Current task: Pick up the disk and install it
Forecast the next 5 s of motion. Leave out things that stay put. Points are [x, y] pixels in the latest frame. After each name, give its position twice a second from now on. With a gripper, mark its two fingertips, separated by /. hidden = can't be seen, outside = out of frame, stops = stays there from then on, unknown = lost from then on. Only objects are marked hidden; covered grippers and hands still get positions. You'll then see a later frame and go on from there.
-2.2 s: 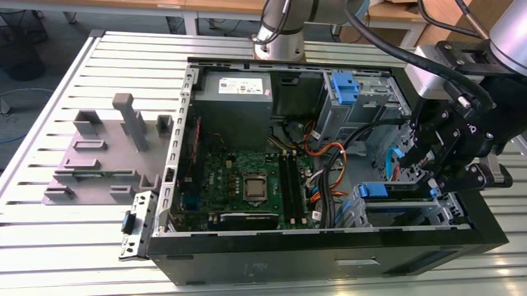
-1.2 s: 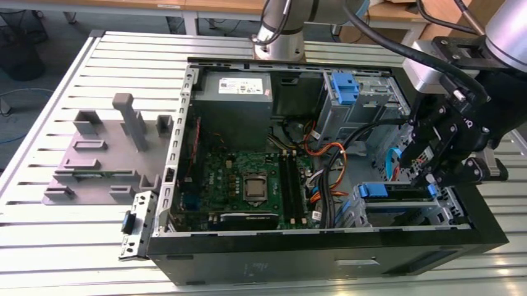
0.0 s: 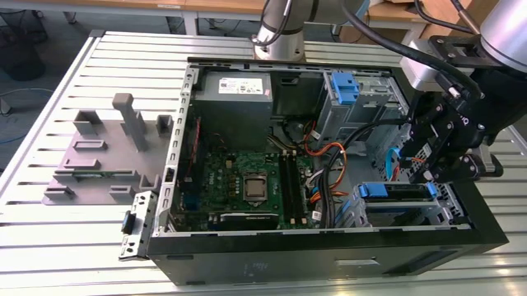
robot gripper: [399, 160]/[411, 182] [399, 160]/[410, 183] [398, 160]/[409, 184] [397, 160]/[408, 185] [397, 160]/[407, 186] [396, 160]/[407, 186] [396, 161]/[406, 187] [397, 163]/[405, 185] [397, 166]/[404, 182] [399, 169]/[403, 178] [399, 171]/[402, 175]

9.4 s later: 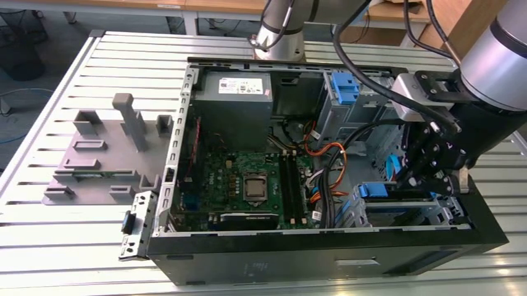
robot gripper: [394, 179]/[397, 183] [394, 179]/[397, 183] [394, 179]/[397, 183] [394, 179]/[397, 183] [396, 178]/[398, 182] [399, 176]/[401, 180] [401, 174]/[404, 178] [404, 171]/[406, 176] [407, 171]/[409, 175] [409, 171]/[412, 175] [412, 170]/[415, 174]

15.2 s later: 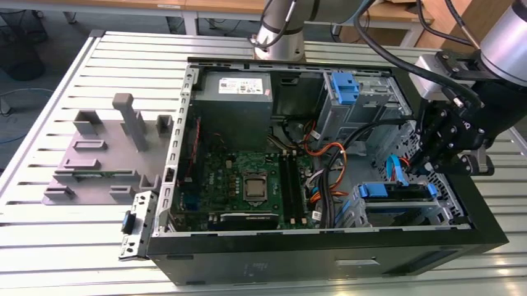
robot gripper: [410, 165]/[413, 169] [410, 165]/[412, 169] [409, 165]/[412, 169] [409, 165]/[412, 169] [410, 166]/[412, 170] [410, 168]/[413, 172] [412, 171]/[415, 175] [413, 174]/[415, 178] [413, 175]/[415, 180] stops

